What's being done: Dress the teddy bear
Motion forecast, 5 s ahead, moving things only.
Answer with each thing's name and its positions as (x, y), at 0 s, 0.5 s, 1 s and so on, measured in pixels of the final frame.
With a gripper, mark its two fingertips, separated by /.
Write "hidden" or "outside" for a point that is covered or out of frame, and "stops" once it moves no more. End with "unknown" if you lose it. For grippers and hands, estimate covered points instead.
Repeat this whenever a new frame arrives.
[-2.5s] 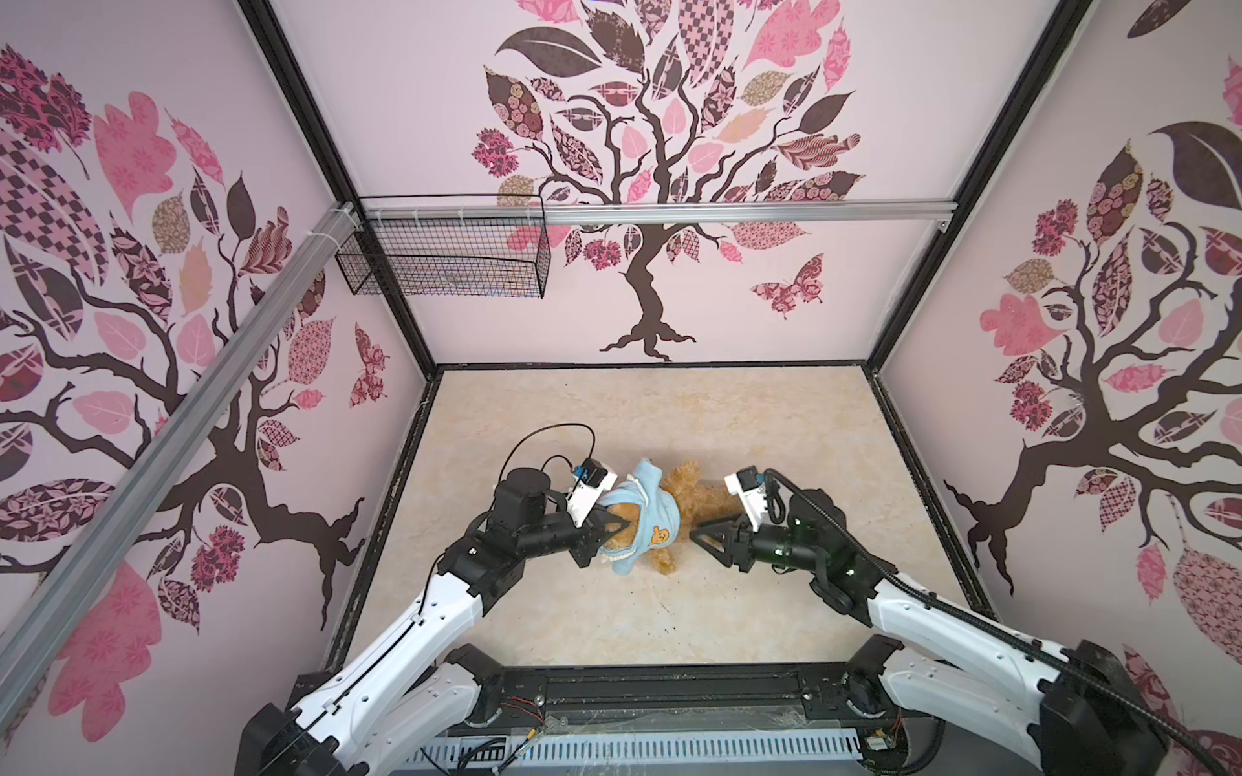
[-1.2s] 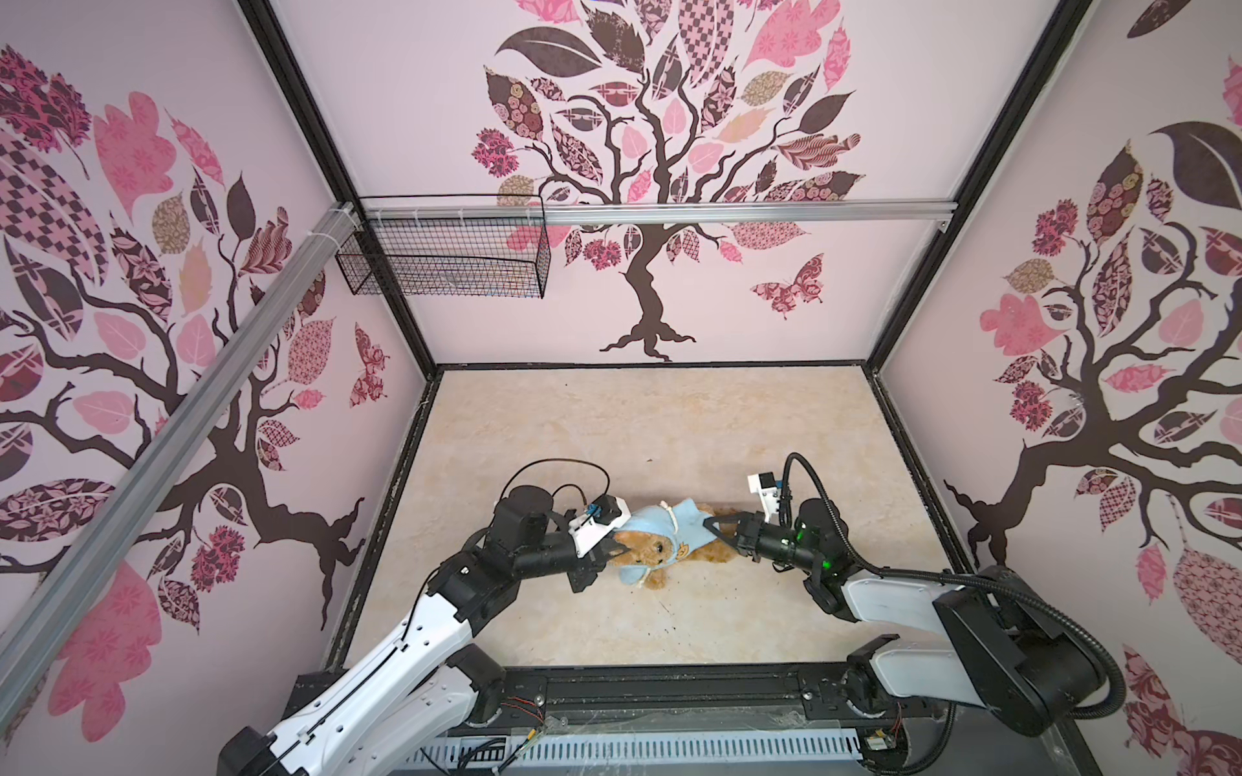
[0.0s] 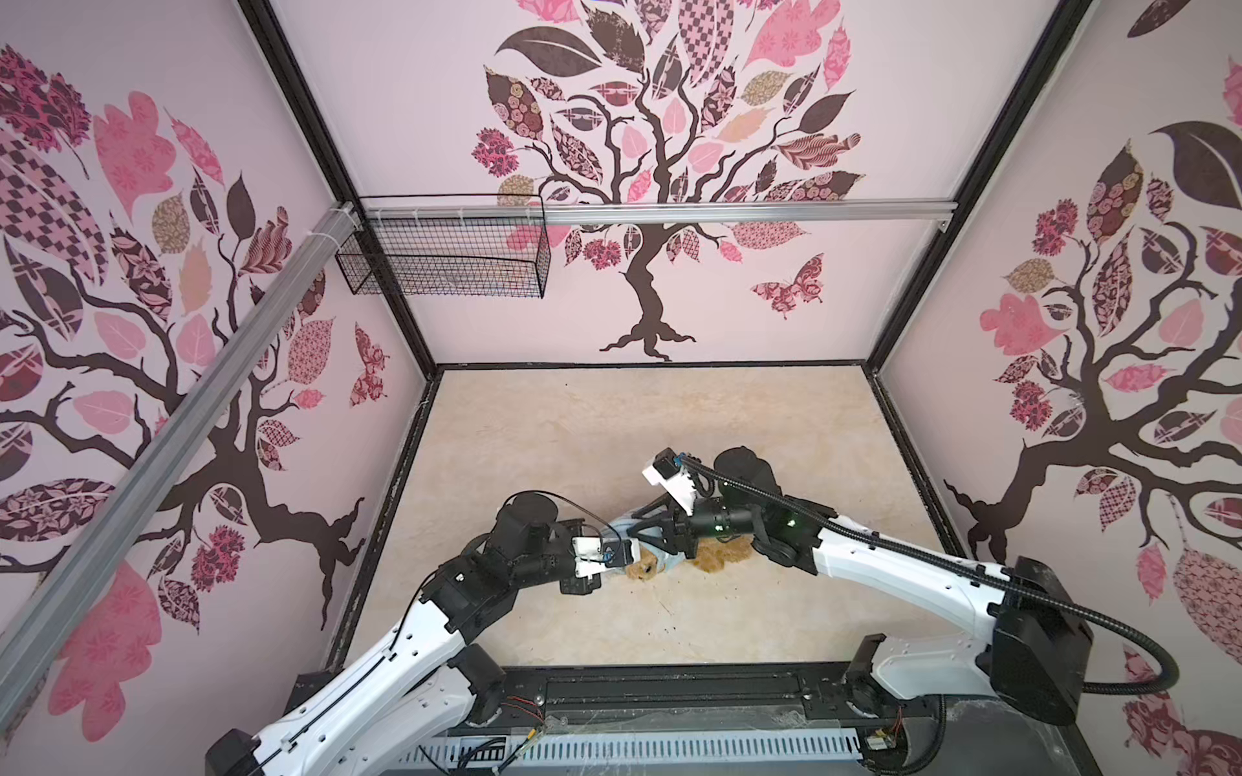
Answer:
brown teddy bear: (681, 539) (673, 530) (665, 520) (664, 499) (662, 497) (656, 501) (656, 502) (659, 510) (660, 512) (658, 512) (668, 515)
light blue hoodie: (648, 539) (647, 534) (647, 528) (652, 504) (657, 503) (656, 510) (653, 511) (657, 520) (657, 522) (654, 522) (671, 529)
robot's left gripper: (626, 546)/(626, 549) (627, 540)/(627, 543) (615, 516)/(618, 517) (626, 501)/(628, 500) (629, 500)/(631, 499) (623, 497)/(624, 495) (614, 484)/(615, 483) (623, 495)/(623, 493) (623, 495)/(624, 494) (623, 495)/(623, 494) (615, 509)/(616, 507)
robot's right gripper: (629, 531)/(634, 518) (657, 502)/(659, 502) (681, 478)/(694, 469) (625, 570)/(641, 555) (636, 533)/(637, 533) (661, 562)/(671, 554) (719, 499)/(727, 498) (686, 523)/(691, 524) (672, 524)/(676, 525) (667, 527)/(667, 527) (711, 544)/(712, 544)

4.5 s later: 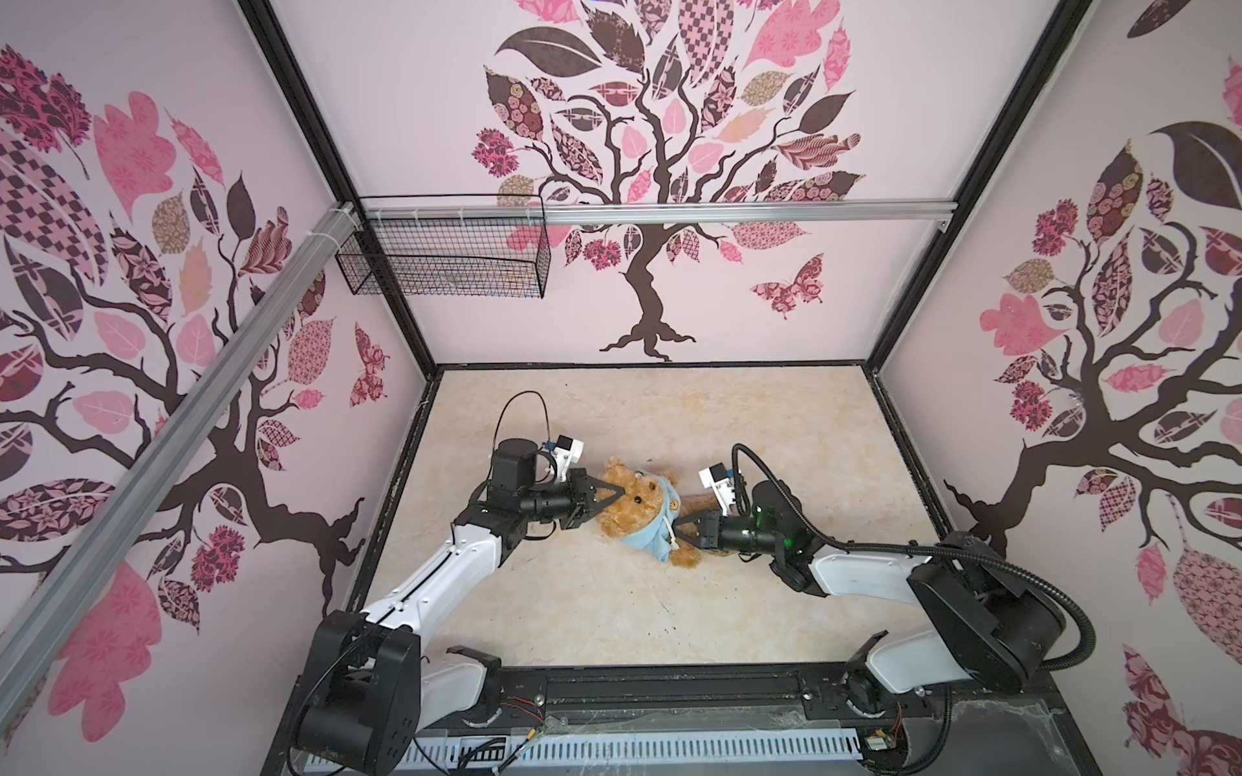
brown teddy bear: (658, 512) (668, 515) (673, 516) (675, 518) (677, 521) (675, 523) (676, 523) (679, 527) (679, 522) (673, 514) (658, 487)
light blue hoodie: (654, 522) (671, 529) (678, 532) (675, 532) (673, 532) (673, 532) (676, 531) (687, 528) (693, 520) (683, 518) (670, 501)
robot's left gripper: (623, 495)/(623, 494) (615, 509)/(616, 507) (613, 502)/(614, 501) (625, 510)/(626, 509) (628, 516)/(629, 518) (631, 517)/(632, 519) (632, 518)/(633, 520) (629, 523)/(630, 526) (627, 522)/(629, 525) (628, 510)/(630, 511) (618, 475)/(619, 473)
robot's right gripper: (667, 527)/(667, 527) (711, 544)/(712, 544) (722, 544)/(722, 544) (717, 523)/(728, 521) (711, 516)/(715, 517) (695, 520)/(698, 521) (689, 515)/(693, 515) (716, 508)/(716, 509) (732, 507)/(733, 507) (722, 497)/(726, 500) (709, 540)/(718, 534)

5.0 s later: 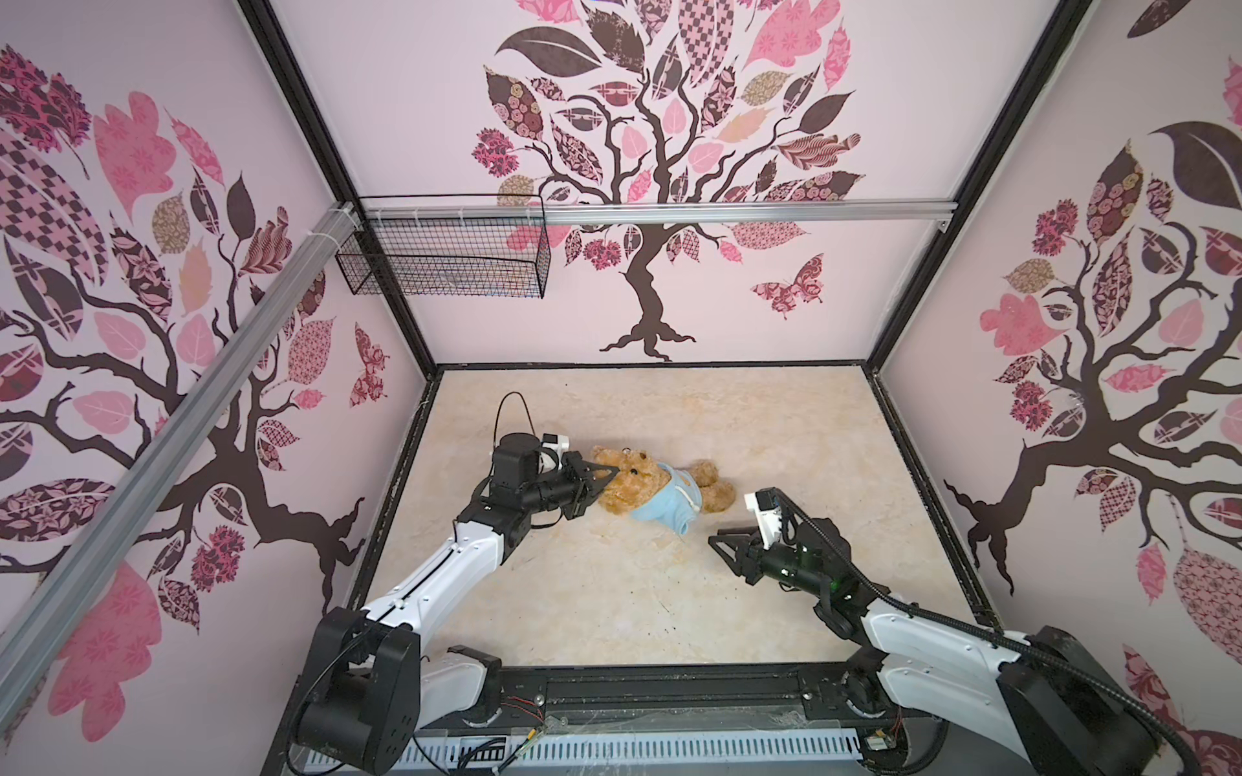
brown teddy bear: (658, 487) (665, 487) (671, 487) (671, 487) (675, 491) (681, 488) (686, 485) (687, 483) (679, 483) stops
light blue hoodie: (670, 501) (679, 499) (685, 499) (687, 495) (689, 501) (691, 496) (693, 492) (695, 490) (693, 491) stops
robot's right gripper: (709, 540)/(718, 534) (690, 536)/(699, 530) (689, 523)/(695, 520) (690, 519)/(694, 516) (692, 527)/(696, 524) (697, 521)/(702, 519) (706, 506)/(710, 503) (712, 507)/(713, 507) (735, 511)/(735, 511) (739, 495)/(740, 495) (740, 498)/(744, 498)

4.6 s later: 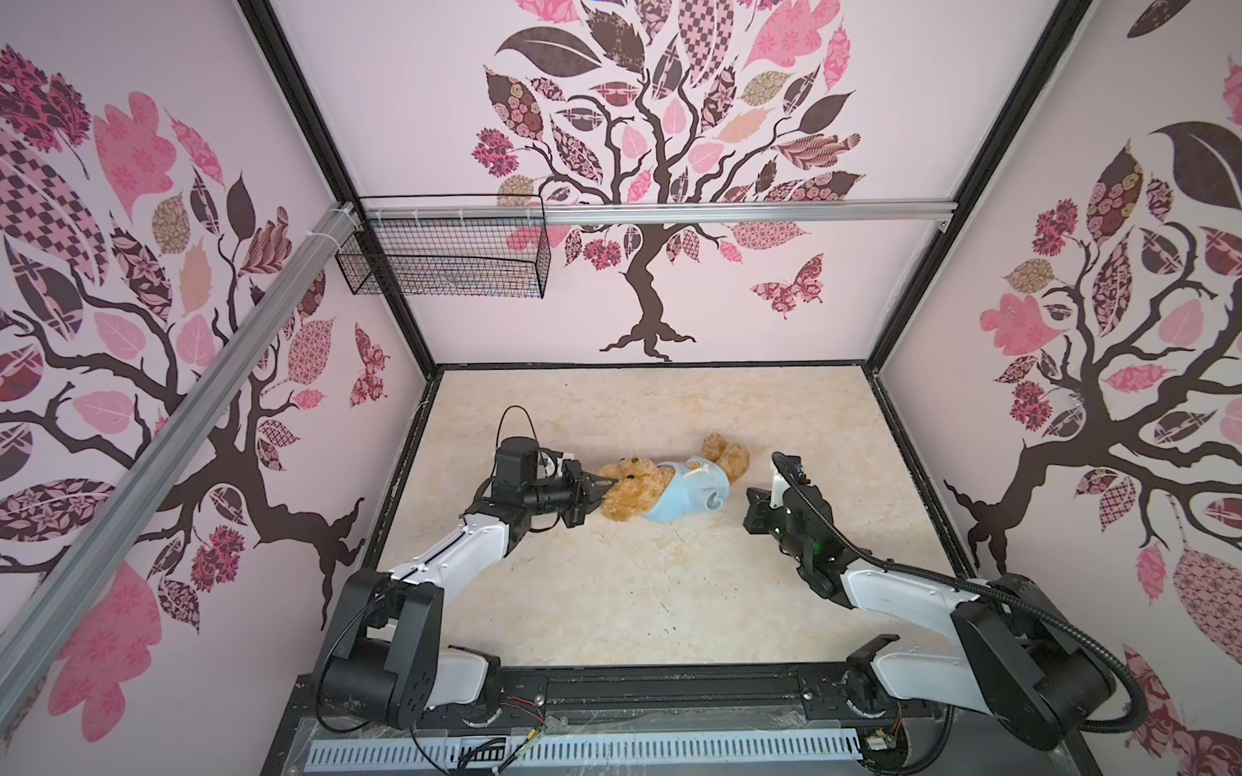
robot's left gripper: (619, 487)/(619, 485) (618, 491)/(618, 489) (619, 494)/(620, 492) (617, 497)/(618, 495) (611, 501)/(612, 499) (605, 499)/(607, 498) (577, 497)/(600, 480) (615, 472)/(653, 493) (670, 495)/(685, 544) (691, 490)/(698, 514) (692, 468)/(707, 508)
robot's right gripper: (750, 491)/(750, 491) (734, 501)/(743, 499) (715, 506)/(728, 503) (723, 512)/(724, 512) (740, 505)/(740, 505) (732, 502)/(733, 502) (740, 489)/(757, 489) (761, 477)/(803, 484) (776, 483)/(818, 491) (773, 487)/(815, 496) (770, 496)/(811, 505)

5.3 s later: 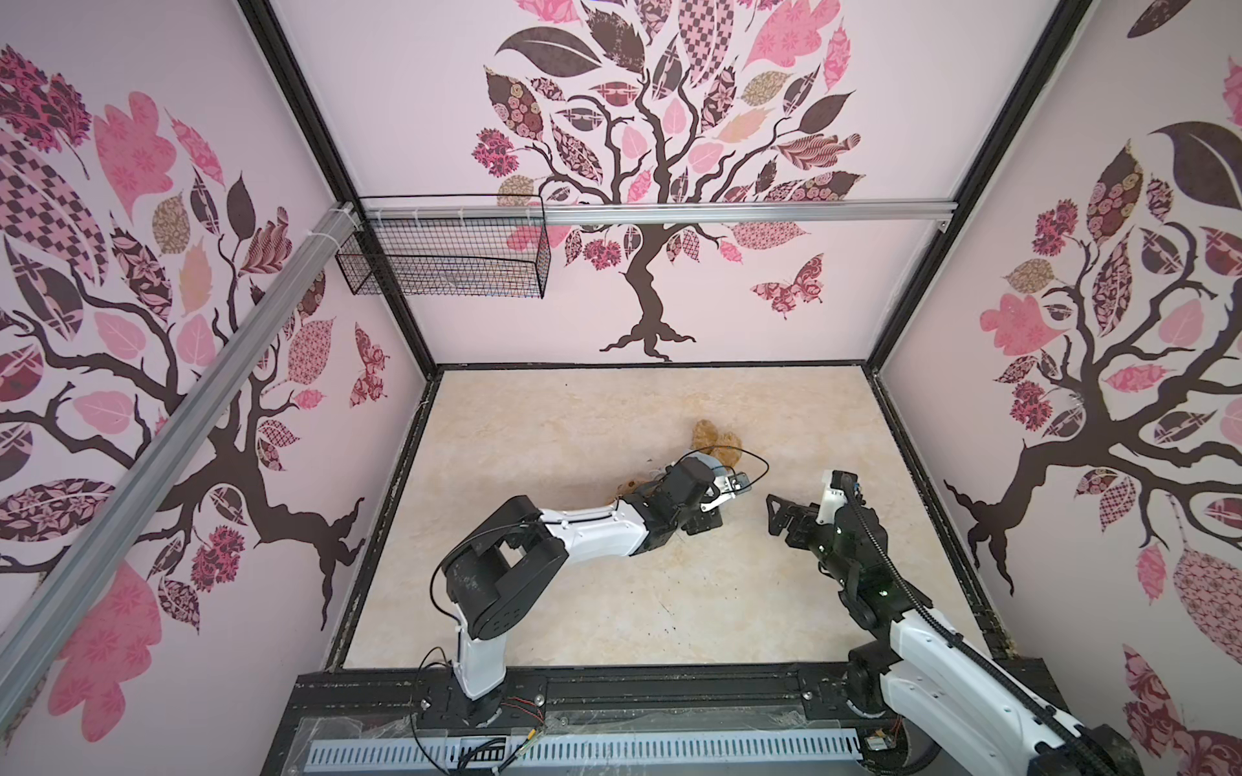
brown teddy bear: (681, 479) (671, 489) (639, 501) (639, 528) (644, 532) (648, 539) (658, 539) stops
light blue hoodie: (691, 487) (685, 493) (657, 509) (654, 538) (658, 543) (658, 551) (662, 549) stops
robot's left gripper: (697, 464)/(714, 504) (697, 475)/(700, 481) (672, 497)/(674, 507) (676, 520)/(676, 530) (682, 529)/(681, 539) (687, 538)/(686, 549) (675, 523)/(671, 561) (656, 531)/(656, 549) (663, 535)/(663, 539) (662, 537)/(661, 547) (678, 525)/(677, 545)
robot's right gripper: (769, 497)/(810, 506) (758, 501)/(794, 502) (701, 555)/(718, 518) (692, 572)/(706, 526) (691, 576)/(701, 525) (679, 581)/(685, 540) (684, 559)/(687, 549) stops

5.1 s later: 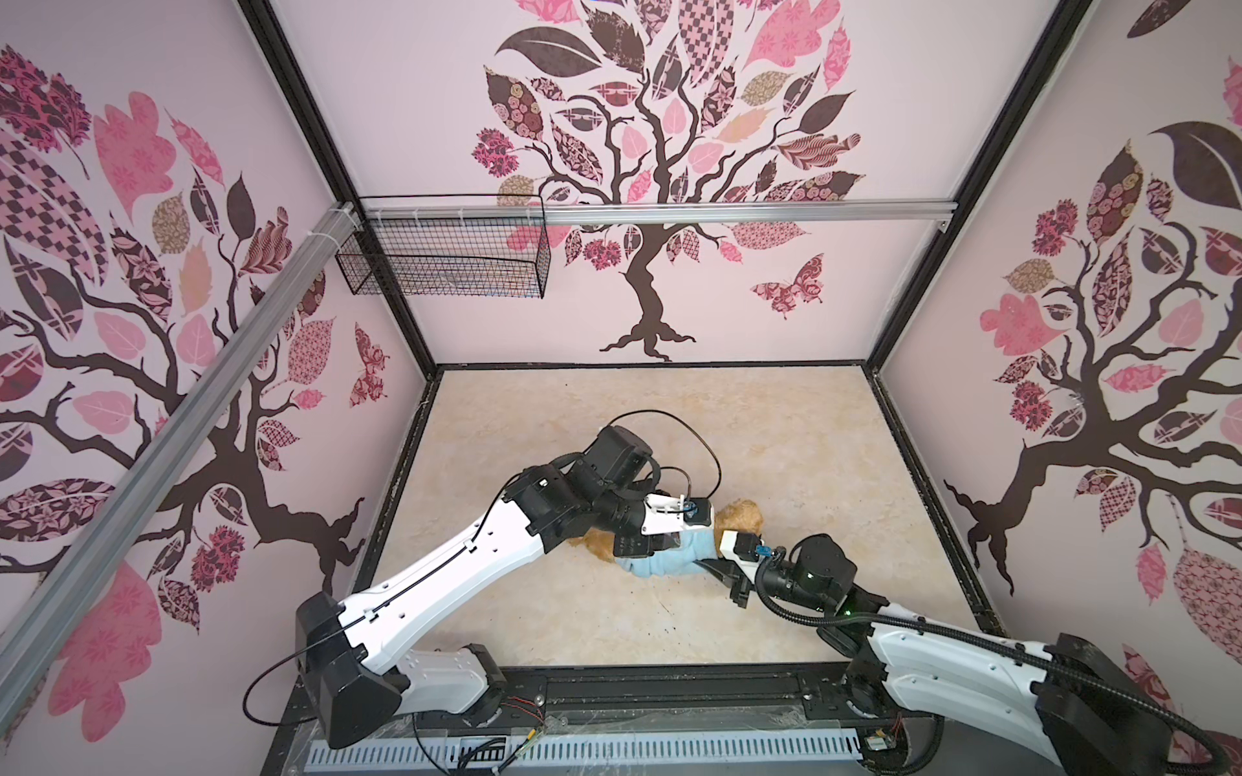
robot's left gripper: (680, 521)/(679, 544) (685, 534)/(683, 557) (678, 537)/(678, 539) (660, 509)/(660, 510) (658, 526)/(660, 539) (659, 523)/(661, 534) (655, 528)/(658, 542) (663, 548)/(665, 561) (660, 498)/(661, 500) (667, 519)/(671, 530) (661, 512)/(668, 537)

